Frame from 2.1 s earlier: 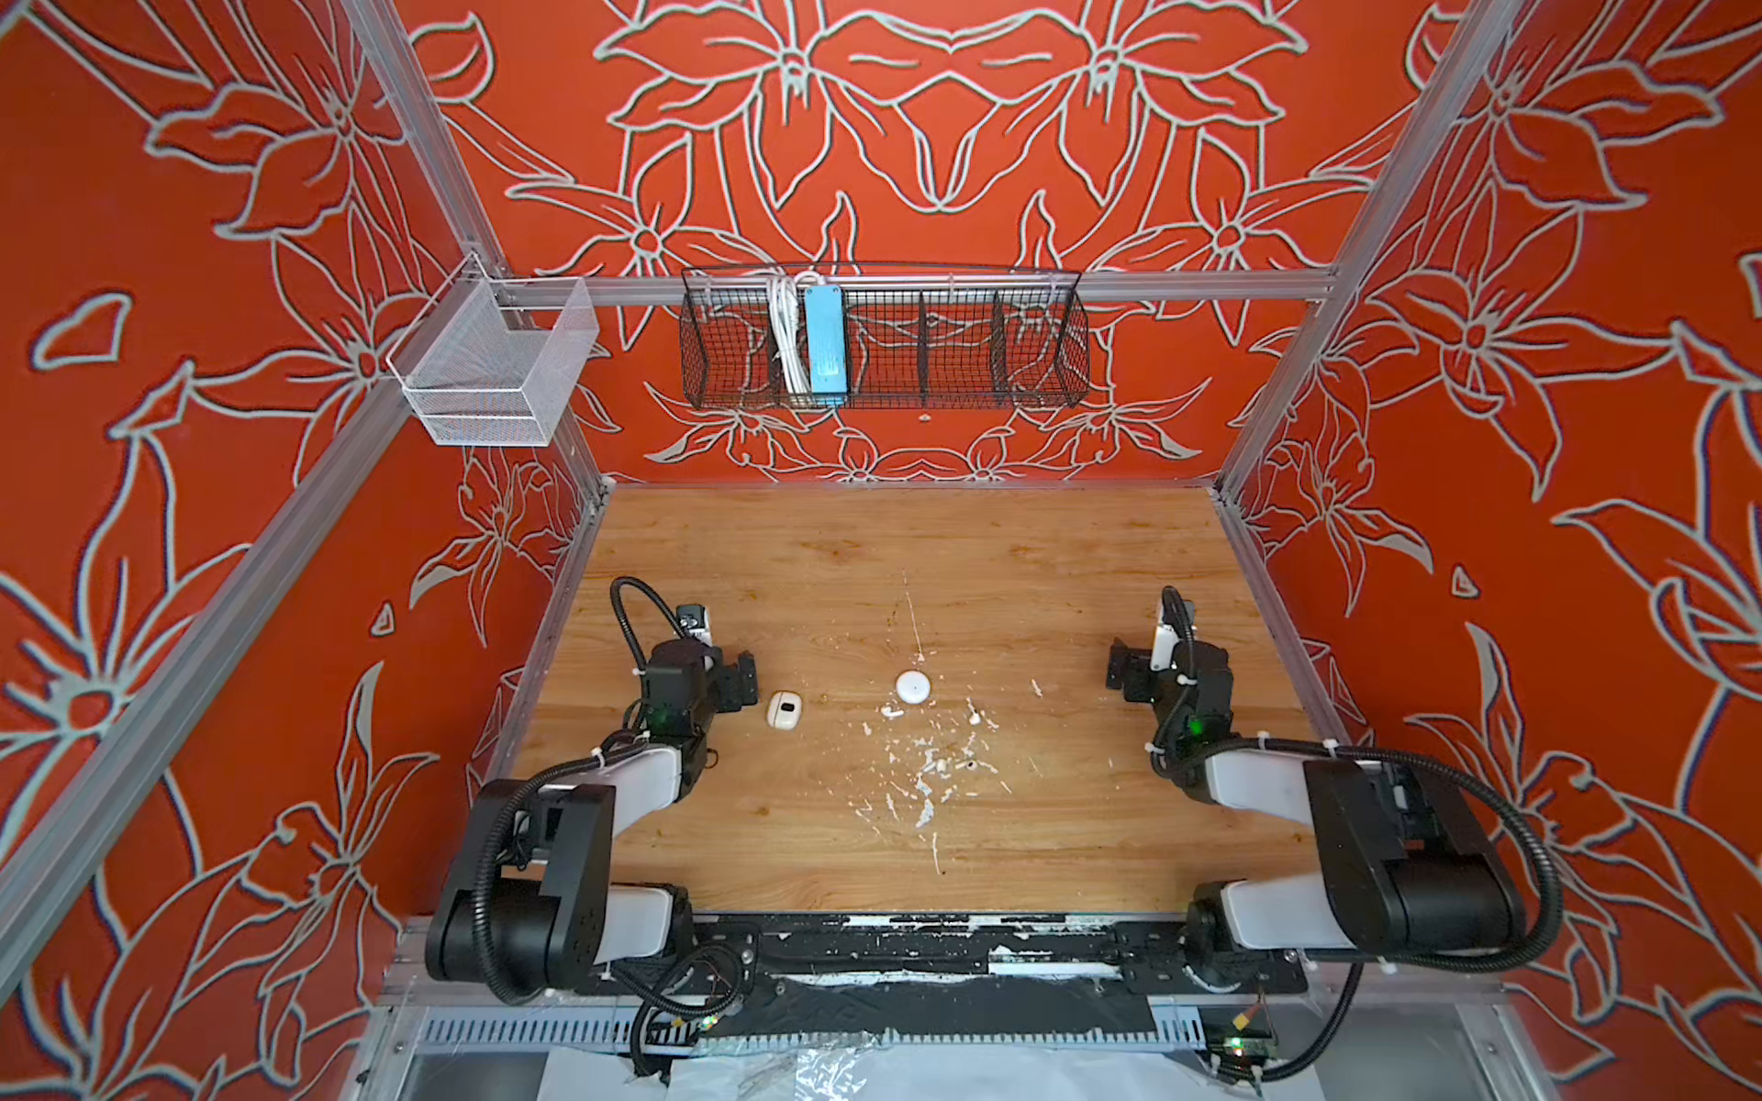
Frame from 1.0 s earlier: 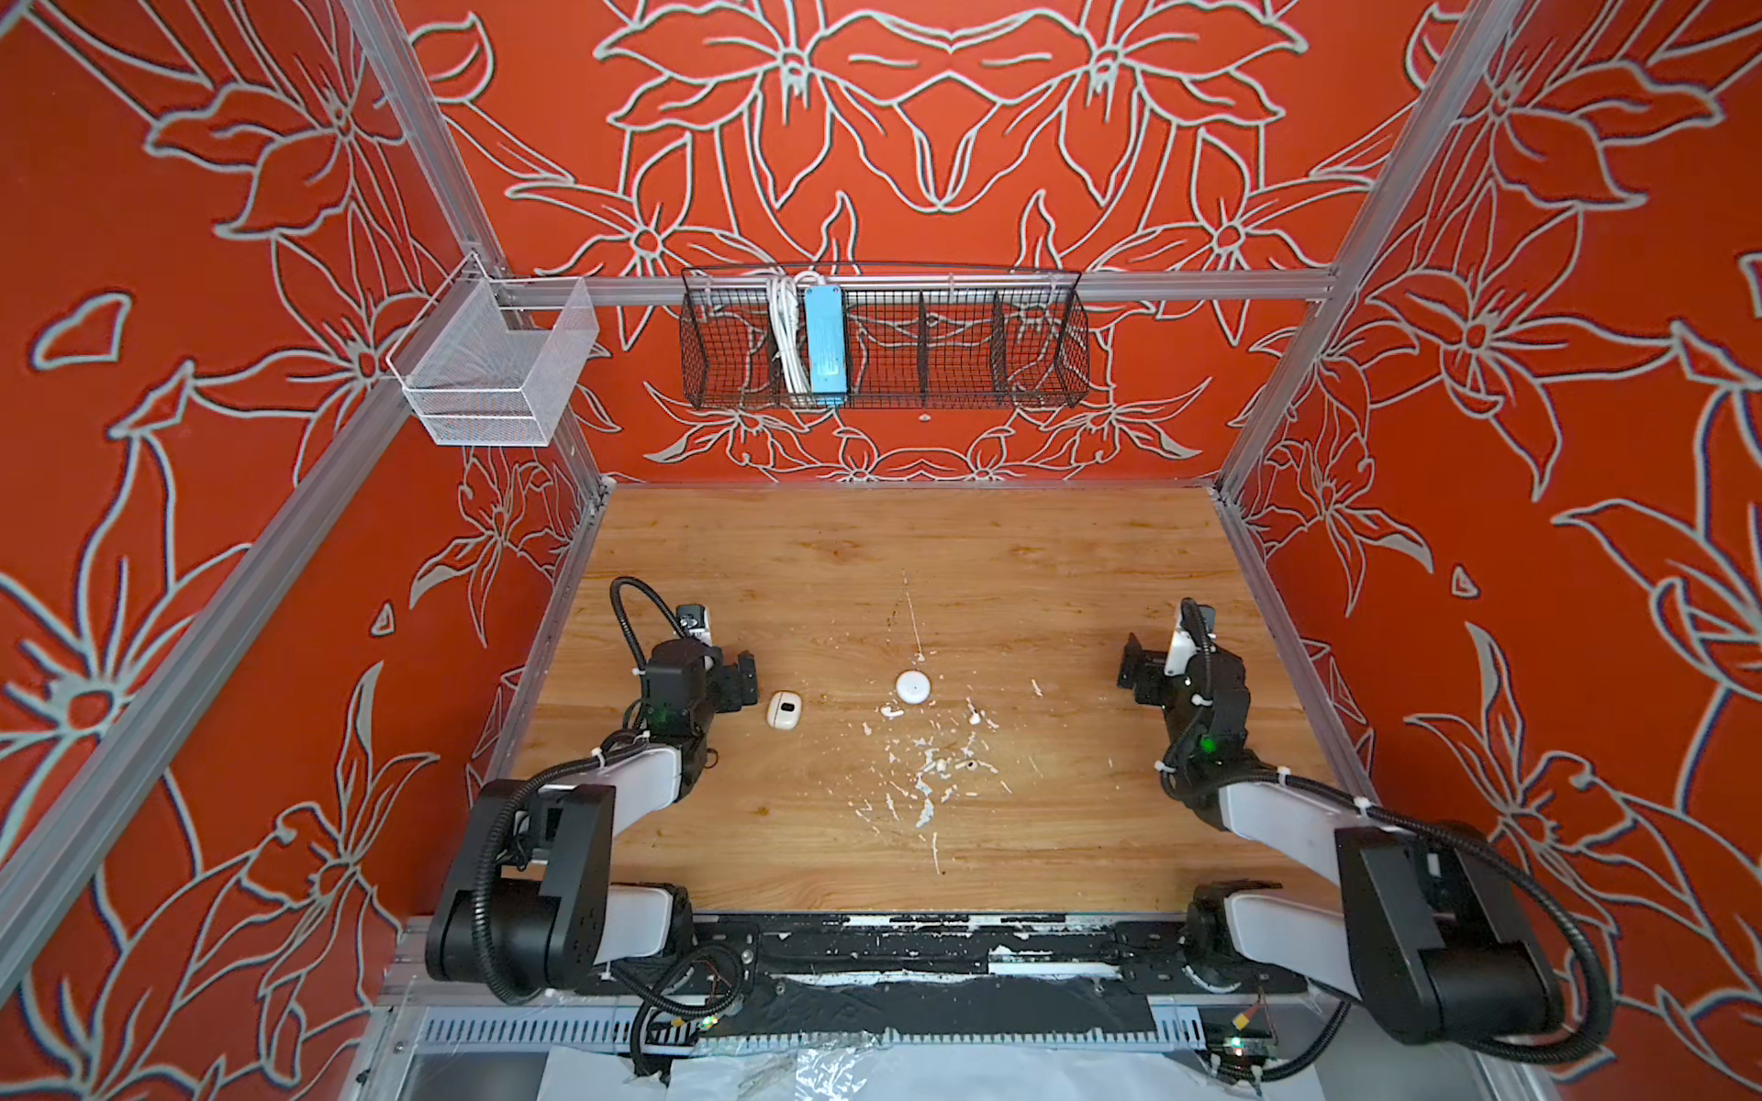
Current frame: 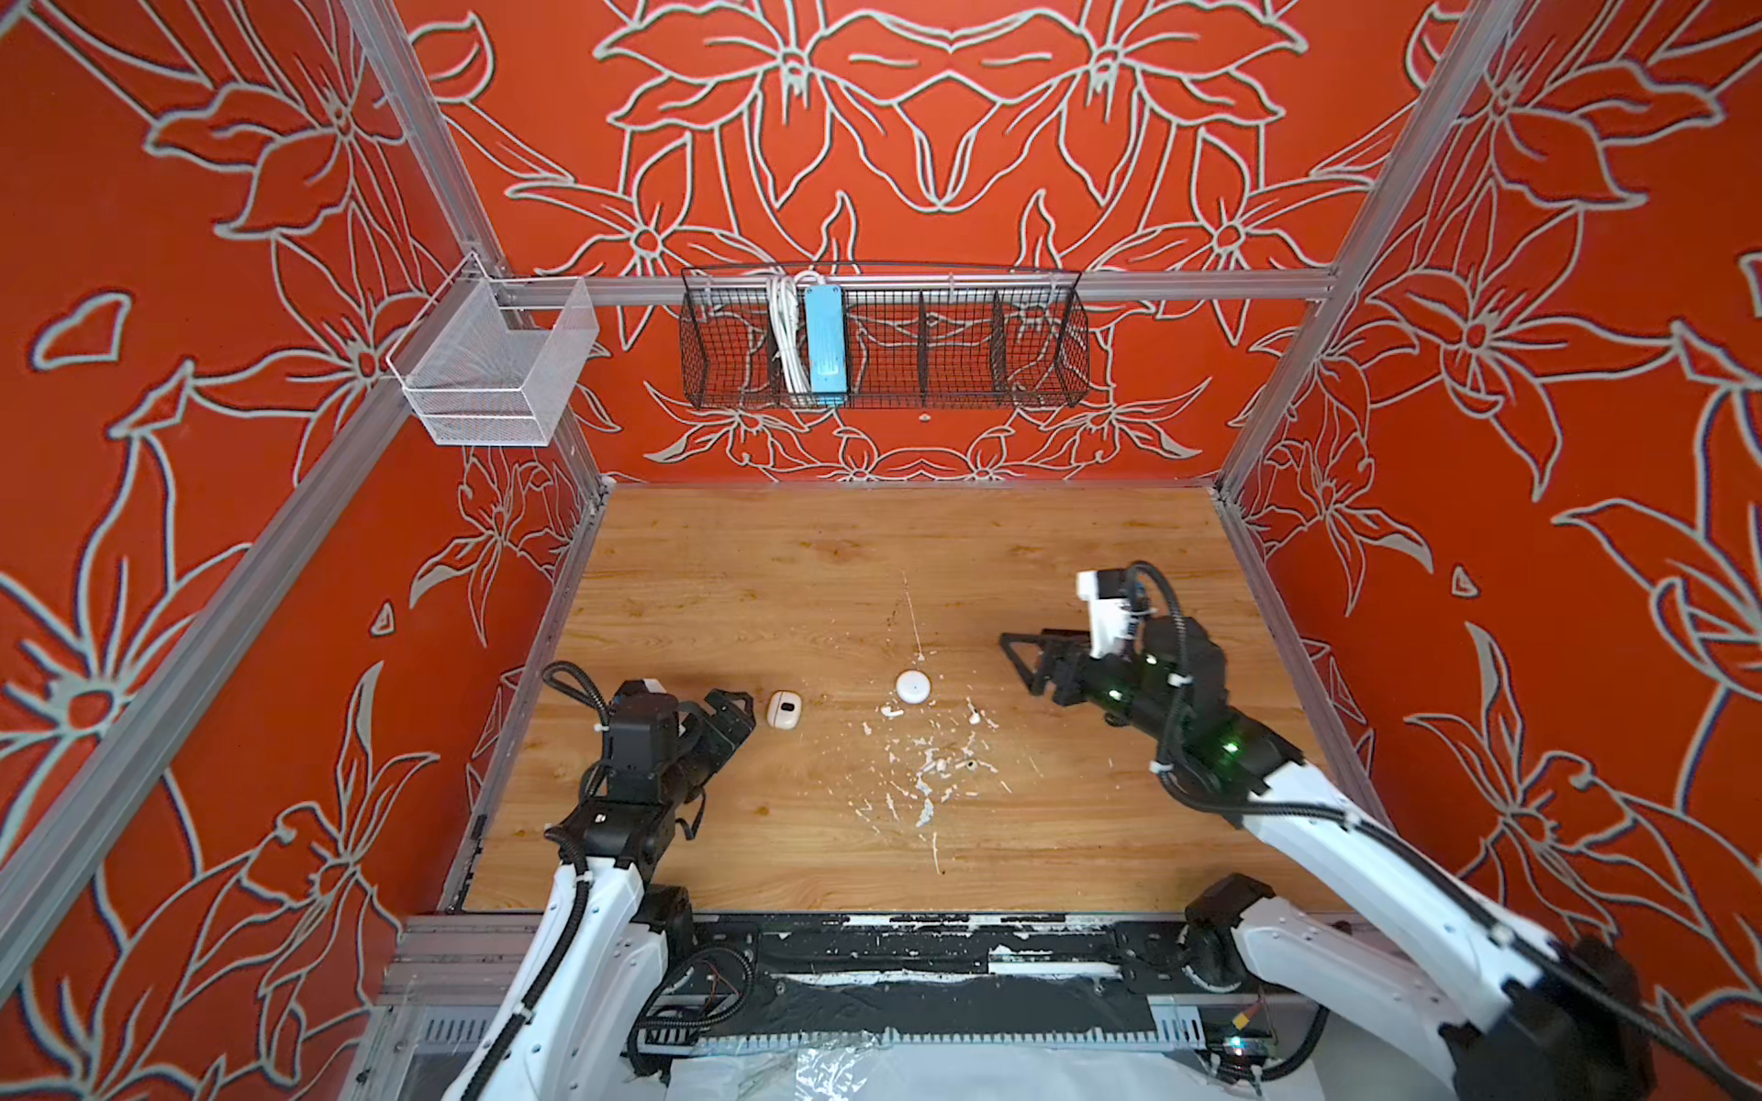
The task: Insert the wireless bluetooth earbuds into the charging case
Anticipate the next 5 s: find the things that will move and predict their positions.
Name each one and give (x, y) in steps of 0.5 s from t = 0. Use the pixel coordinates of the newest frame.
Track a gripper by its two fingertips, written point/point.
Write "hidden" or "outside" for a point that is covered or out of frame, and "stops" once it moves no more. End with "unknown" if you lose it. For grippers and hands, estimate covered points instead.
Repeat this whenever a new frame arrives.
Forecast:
white earbud charging case: (785, 710) (785, 710) (785, 710) (788, 721) (793, 740) stops
left gripper: (752, 724)/(738, 696) (753, 732)/(742, 708) (754, 735)/(743, 713) (758, 735)/(745, 713) (764, 735)/(747, 713) (771, 731)/(751, 708) (778, 723)/(756, 696) (786, 671)/(759, 647) (775, 693)/(755, 670) (771, 708)/(754, 683) (782, 718)/(759, 694)
right gripper: (1035, 688)/(1002, 639) (860, 679)/(836, 654) (796, 677)/(777, 663) (800, 700)/(783, 687) (813, 734)/(798, 717) (824, 761)/(809, 741) (832, 778)/(816, 757) (839, 802)/(820, 777) (818, 800)/(797, 771) (818, 792)/(799, 759) (840, 790)/(822, 758)

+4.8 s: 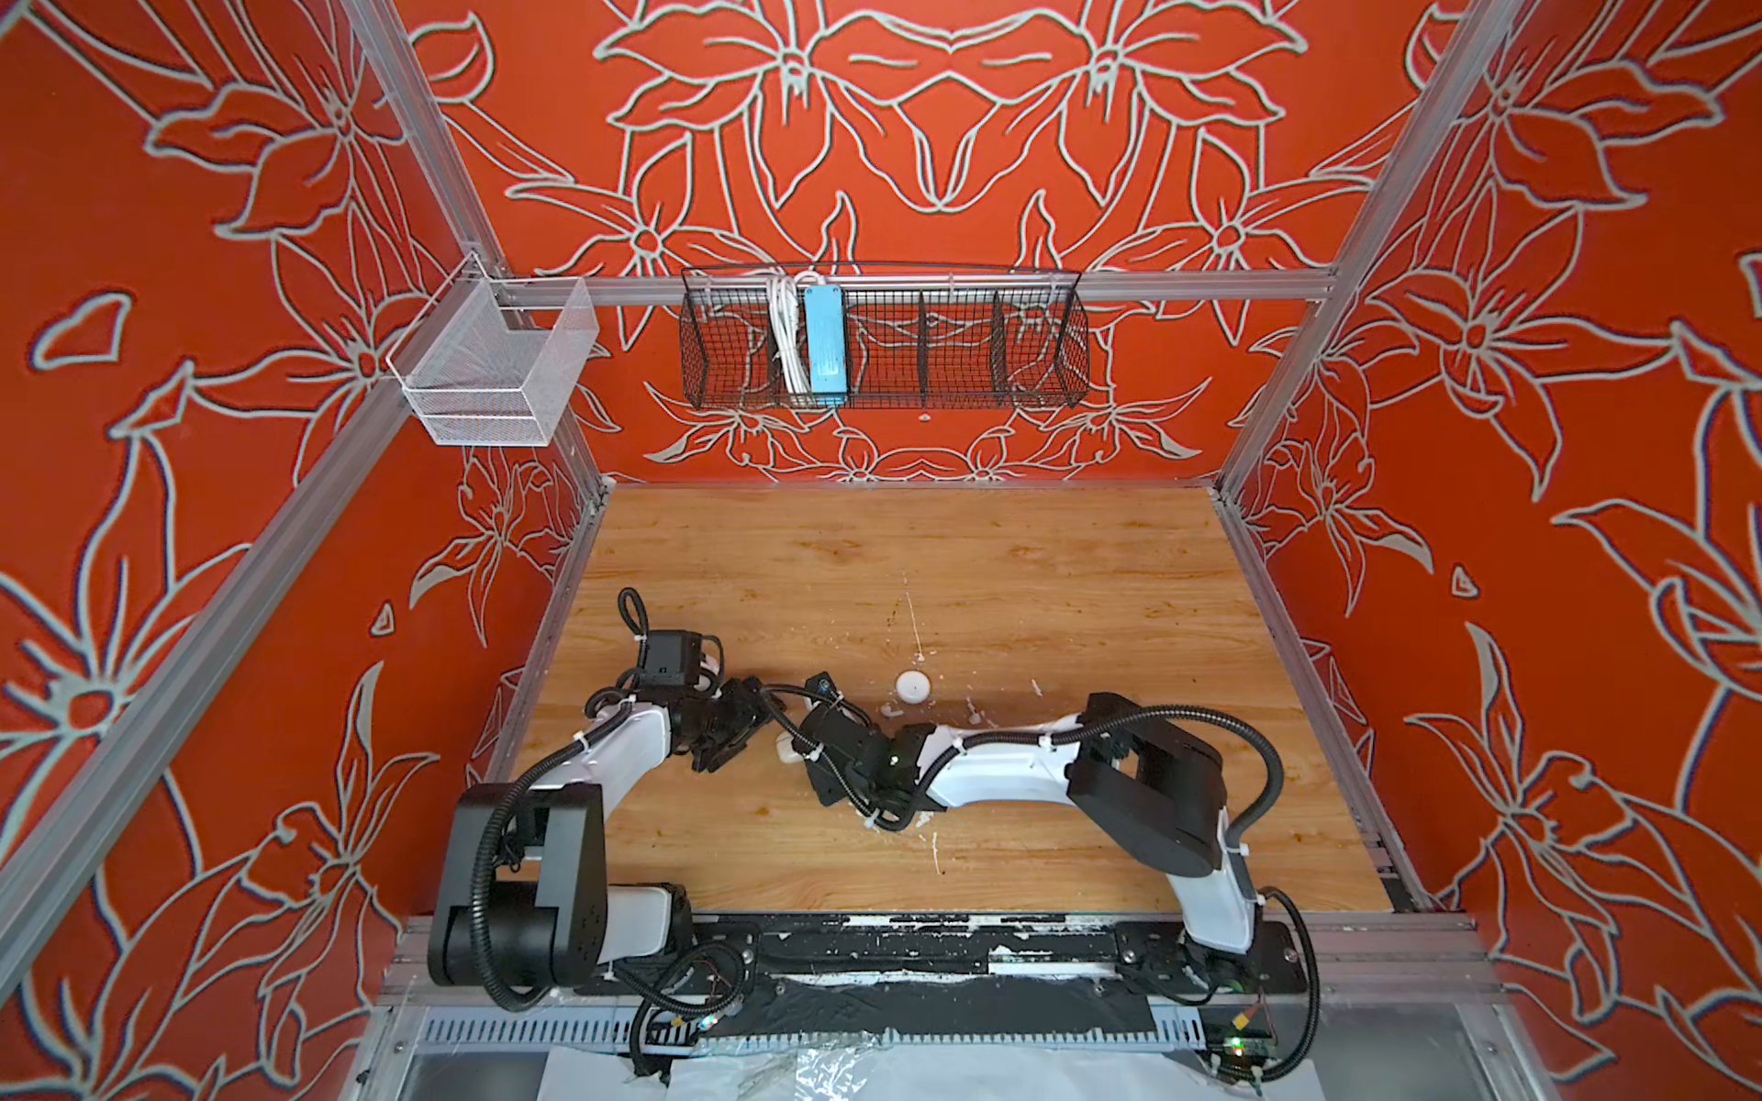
left gripper: (776, 713)/(757, 688) (788, 728)/(763, 704) (790, 743)/(774, 721) (790, 741)/(774, 719) (792, 739)/(775, 718) (795, 738)/(778, 718) stops
right gripper: (823, 787)/(804, 754) (854, 786)/(838, 756) (845, 757)/(829, 729) stops

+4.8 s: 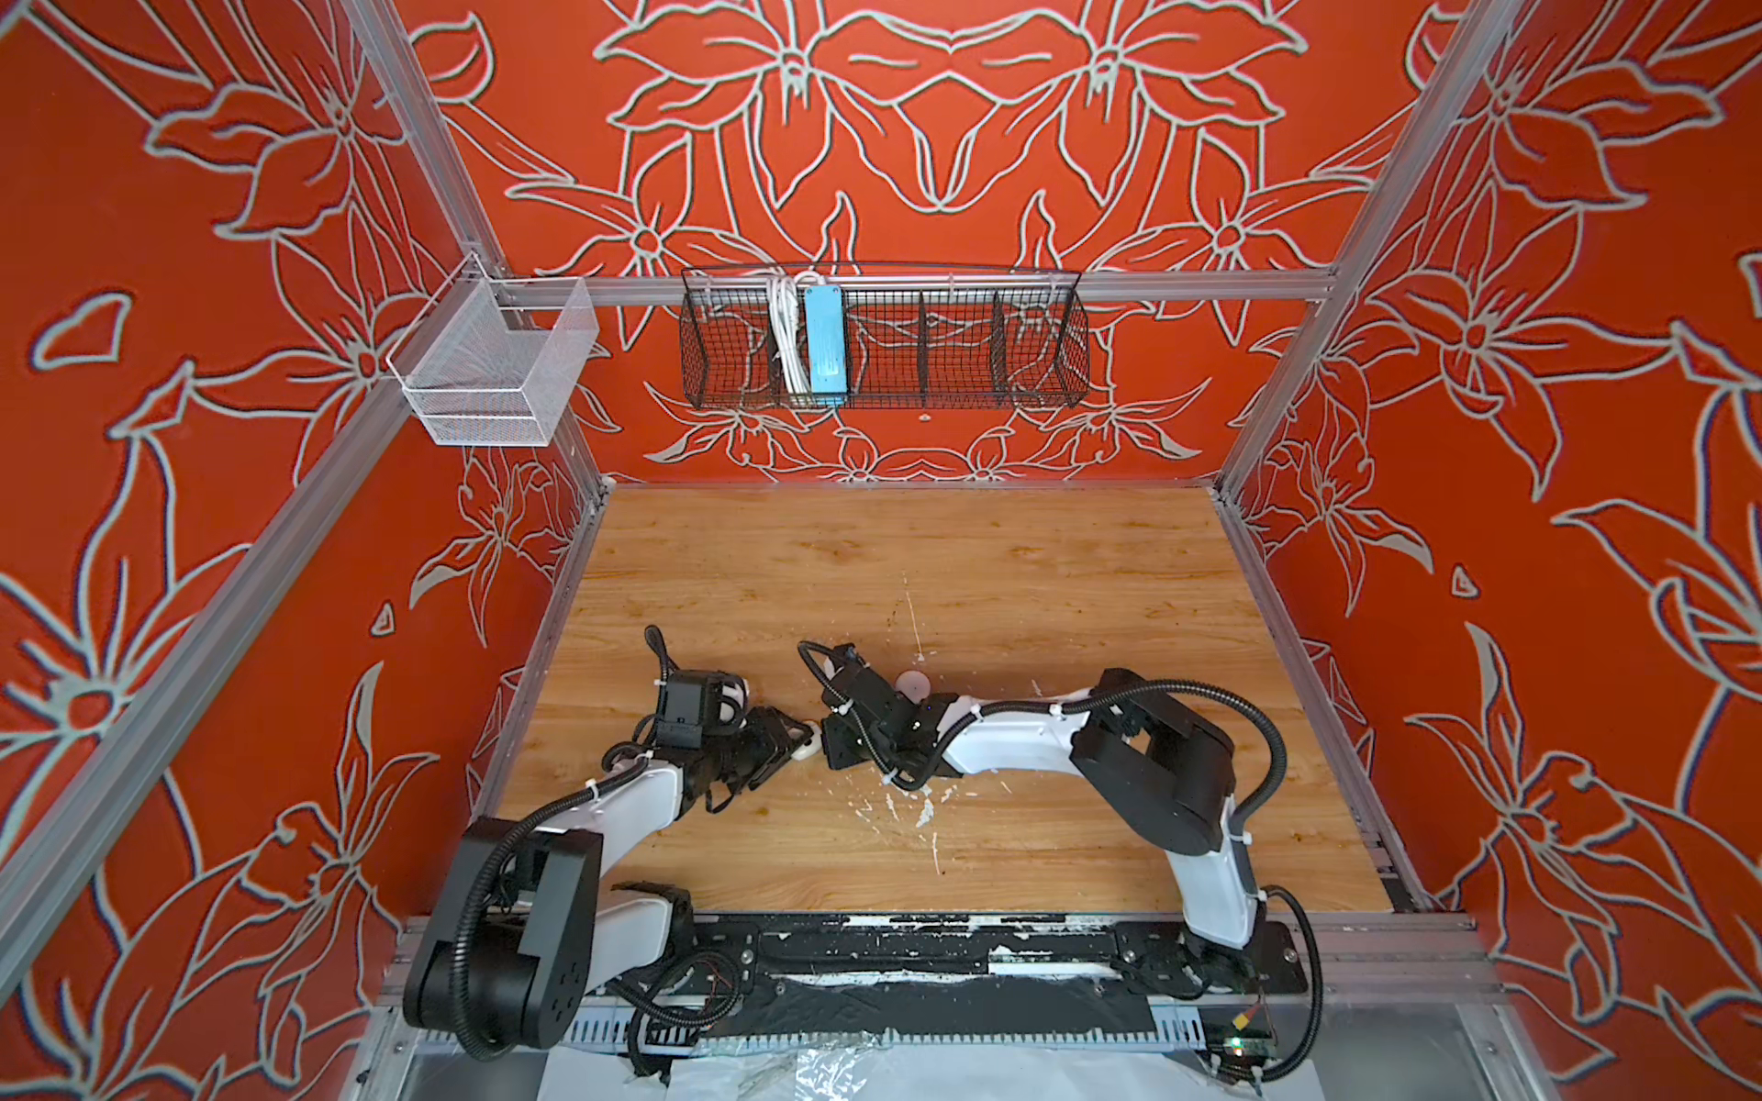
white earbud charging case: (801, 740) (800, 740) (798, 740) (794, 740) (791, 742) (828, 654) (870, 659) (896, 721) (918, 747) stops
left gripper: (807, 740)/(790, 718) (807, 740)/(792, 721) (807, 740)/(793, 724) (802, 743)/(791, 726) (801, 745)/(790, 727) (843, 663)/(830, 641) (887, 674)/(868, 656) (912, 737)/(891, 719) (932, 765)/(913, 739) stops
right gripper: (834, 762)/(820, 729) (831, 766)/(817, 732) (829, 768)/(815, 735) (822, 772)/(808, 739) (822, 775)/(809, 742) (869, 765)/(849, 727) (968, 739)/(940, 691) (988, 740)/(979, 689) (951, 758)/(970, 709) (935, 762)/(955, 718) (931, 760)/(950, 719)

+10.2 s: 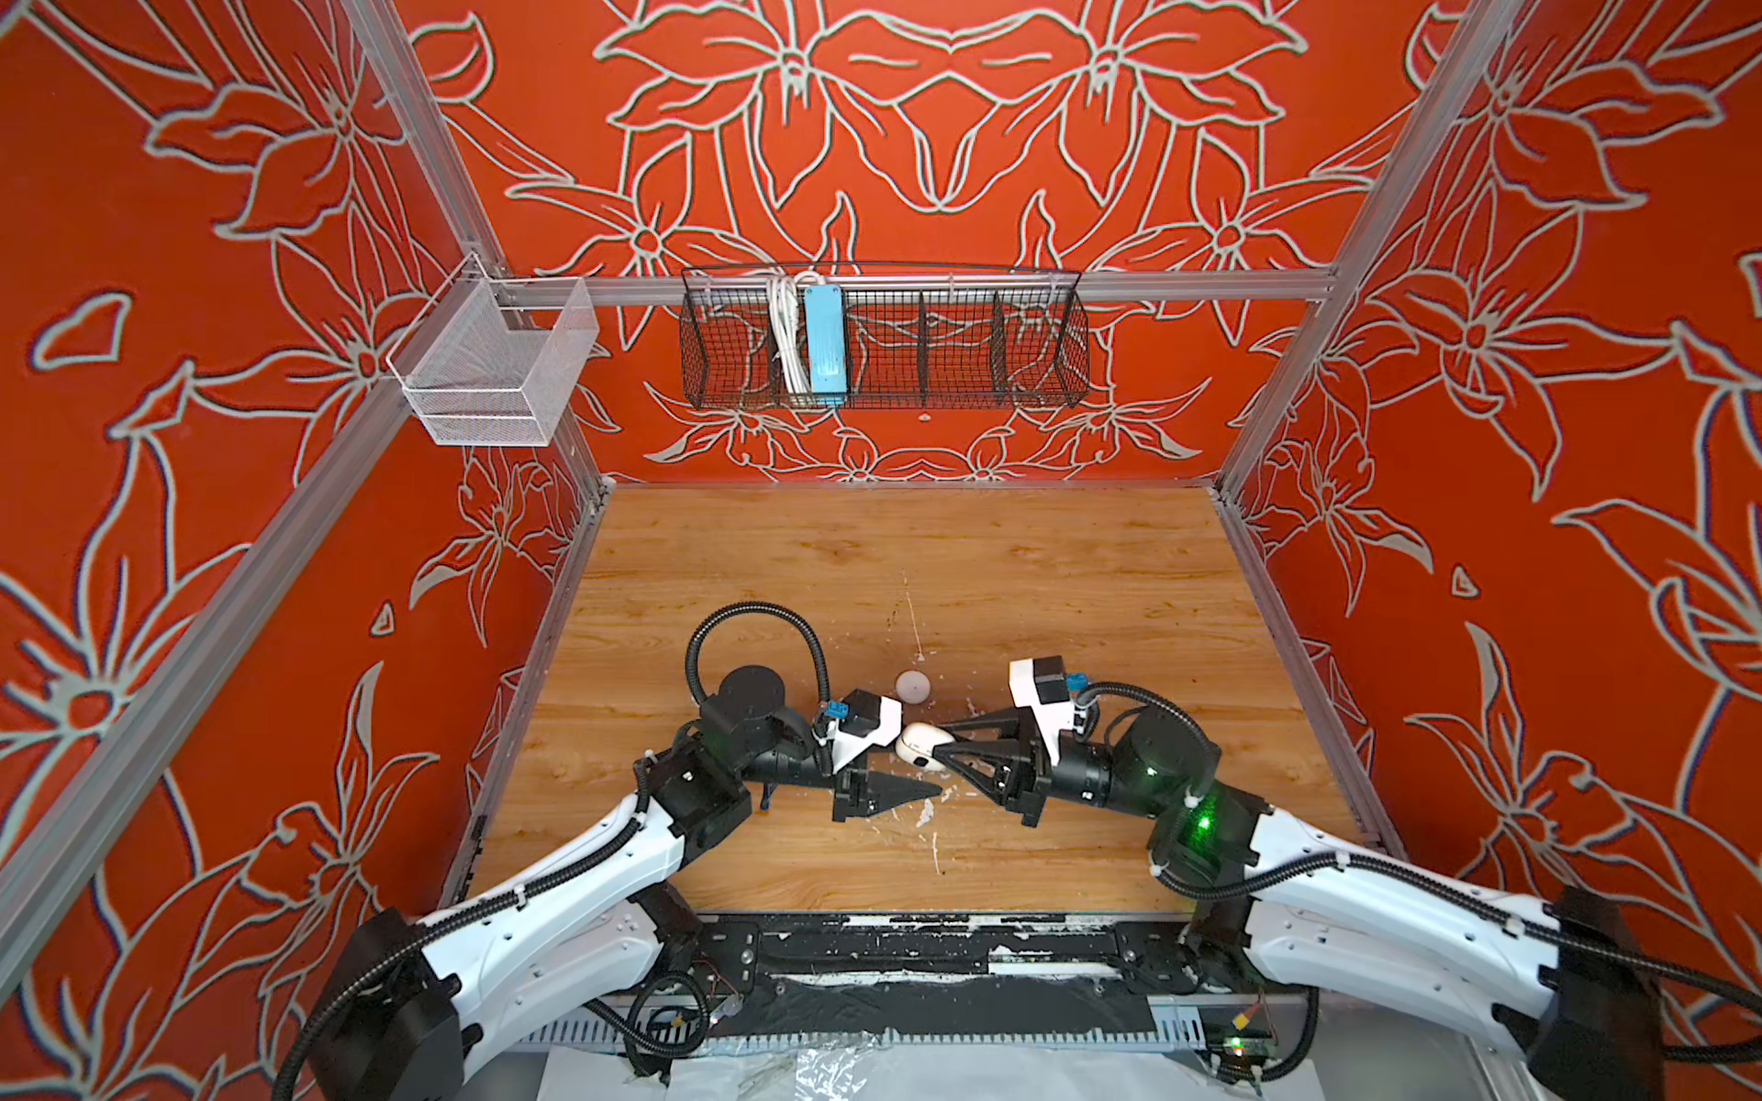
white earbud charging case: (922, 743) (922, 746) (928, 748) (931, 745) (933, 739) (933, 736) (933, 738) (933, 732) (906, 695) (890, 687) (879, 683)
left gripper: (942, 787)/(914, 727) (942, 776)/(917, 735) (943, 776)/(921, 737) (945, 772)/(923, 736) (946, 766)/(924, 734) (947, 762)/(925, 732) (945, 764)/(925, 735) (944, 760)/(925, 732) (914, 718)/(893, 698) (900, 711)/(878, 690) (891, 706)/(869, 687)
right gripper: (931, 754)/(939, 729) (931, 757)/(939, 732) (936, 761)/(947, 734) (940, 758)/(952, 731) (941, 750)/(956, 725) (943, 747)/(958, 723) (948, 734)/(963, 706) (955, 718)/(986, 674) (994, 723)/(986, 674) (982, 750)/(963, 708) (981, 774)/(962, 737)

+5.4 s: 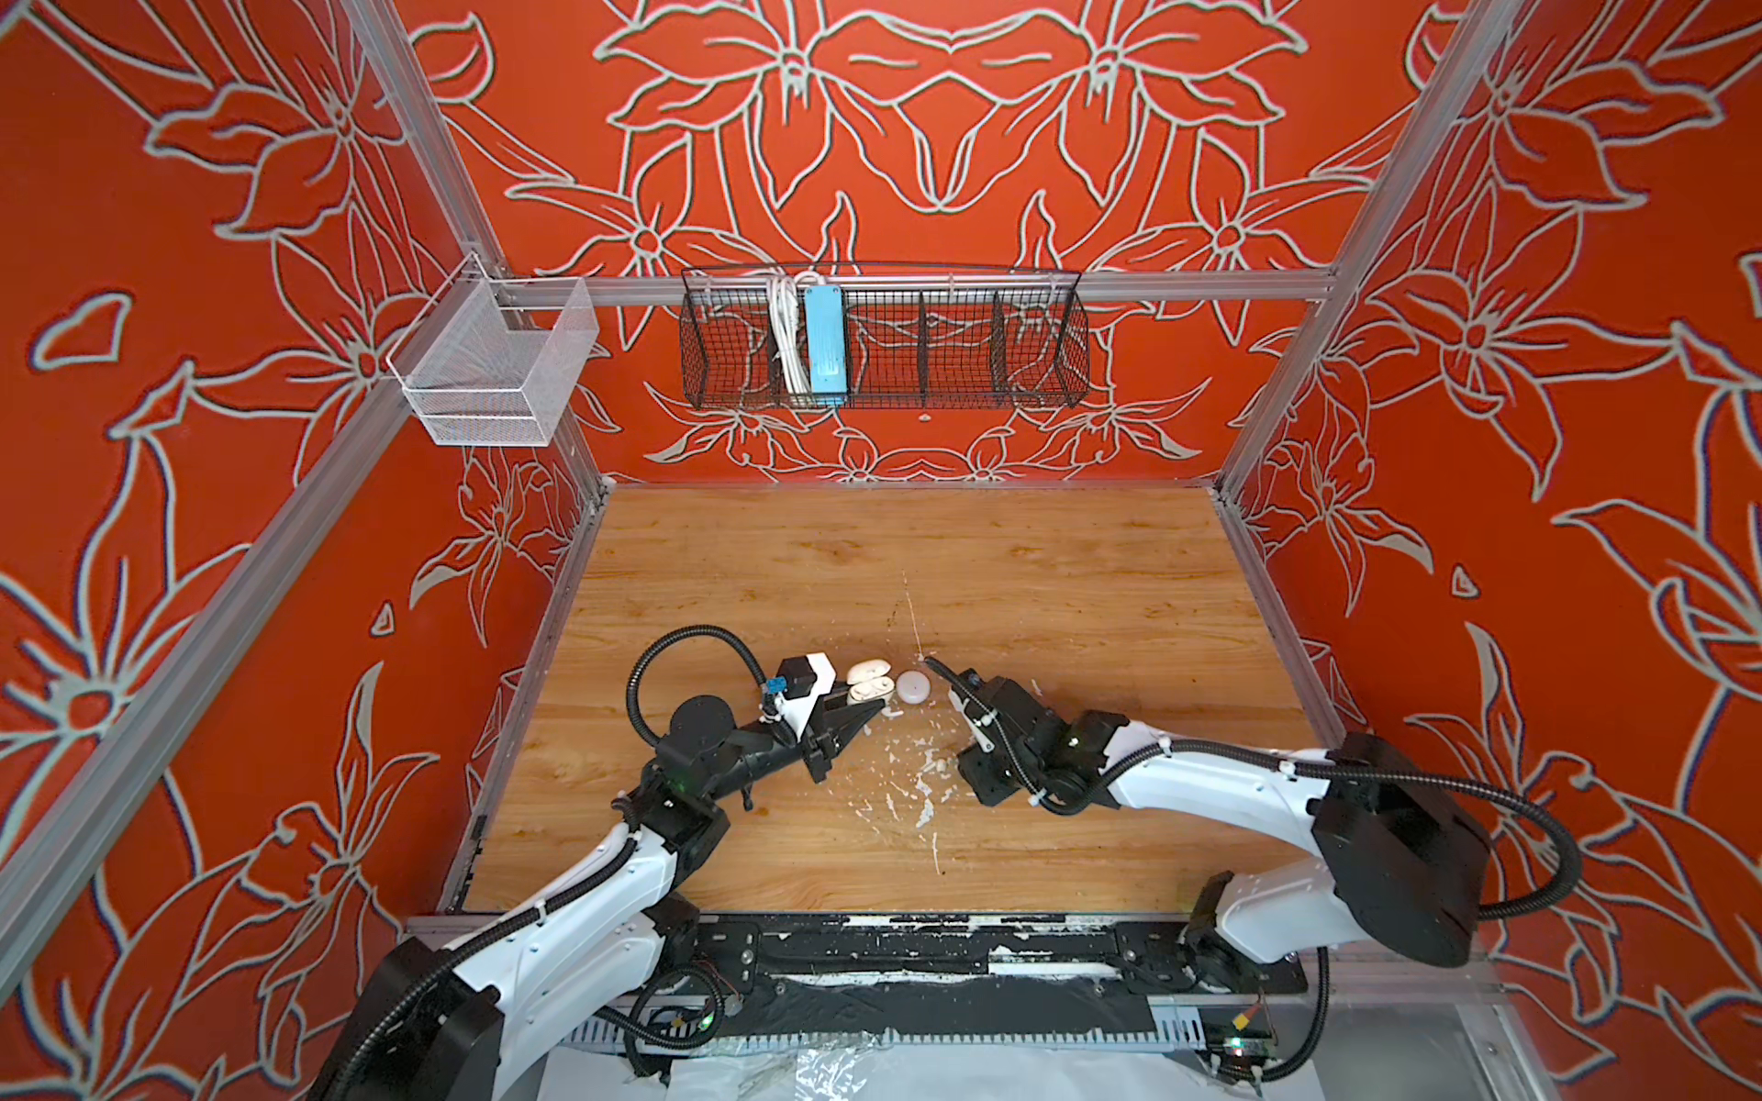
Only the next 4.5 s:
right gripper: (980, 793)/(961, 760) (986, 794)/(969, 761) (977, 787)/(960, 754) (967, 780)/(953, 749) (964, 767)/(951, 736) (951, 775)/(935, 743) (945, 781)/(929, 748) stops

